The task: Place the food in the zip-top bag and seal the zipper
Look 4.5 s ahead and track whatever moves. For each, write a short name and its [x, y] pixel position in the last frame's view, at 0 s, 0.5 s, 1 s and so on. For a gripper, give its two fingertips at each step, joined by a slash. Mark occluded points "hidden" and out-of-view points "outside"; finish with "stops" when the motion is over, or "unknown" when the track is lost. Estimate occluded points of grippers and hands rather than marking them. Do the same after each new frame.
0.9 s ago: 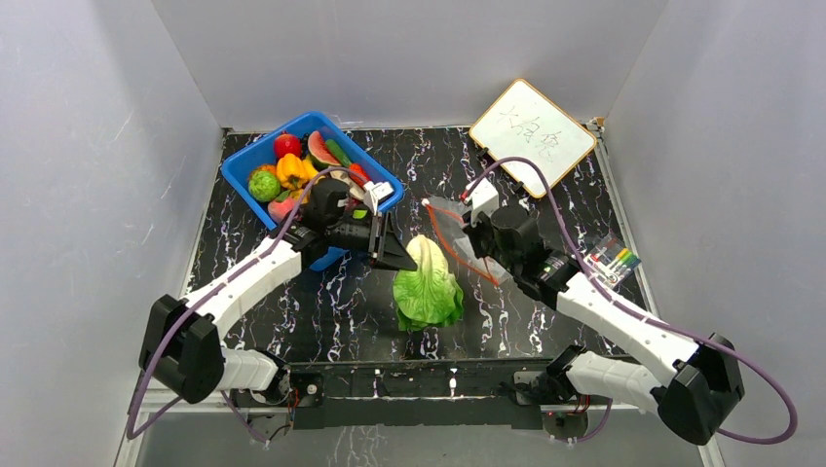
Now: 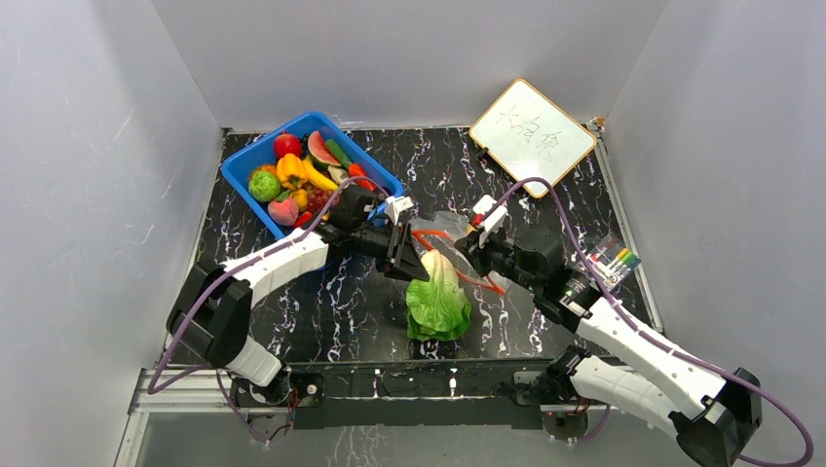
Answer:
green napa cabbage: [438, 299] [439, 303] [443, 297] [445, 302] [444, 298] [444, 297] [431, 292] [436, 308] [436, 316] [436, 319]
clear zip-top bag with orange zipper: [463, 250] [465, 247] [465, 253] [462, 260] [459, 266] [457, 266] stops
small yellow food item: [474, 231] [476, 232] [474, 236] [469, 245] [463, 253] [458, 253] [463, 250] [471, 243] stops
robot's left gripper: [425, 282]/[429, 280] [424, 286]/[428, 285] [430, 277]/[433, 276] [431, 282]/[436, 280] [431, 279]/[436, 277] [427, 276]/[440, 269] [419, 265]/[432, 260] [411, 270]/[428, 267] [387, 274]/[406, 284] [390, 295]/[406, 315]
robot's right gripper: [456, 242]/[456, 242] [463, 239]/[463, 239] [457, 241]/[457, 241] [454, 254]/[454, 254] [445, 265]/[445, 265] [441, 273]/[441, 273] [446, 256]/[446, 256] [450, 254]/[450, 254] [458, 251]/[458, 251] [465, 244]/[465, 244]

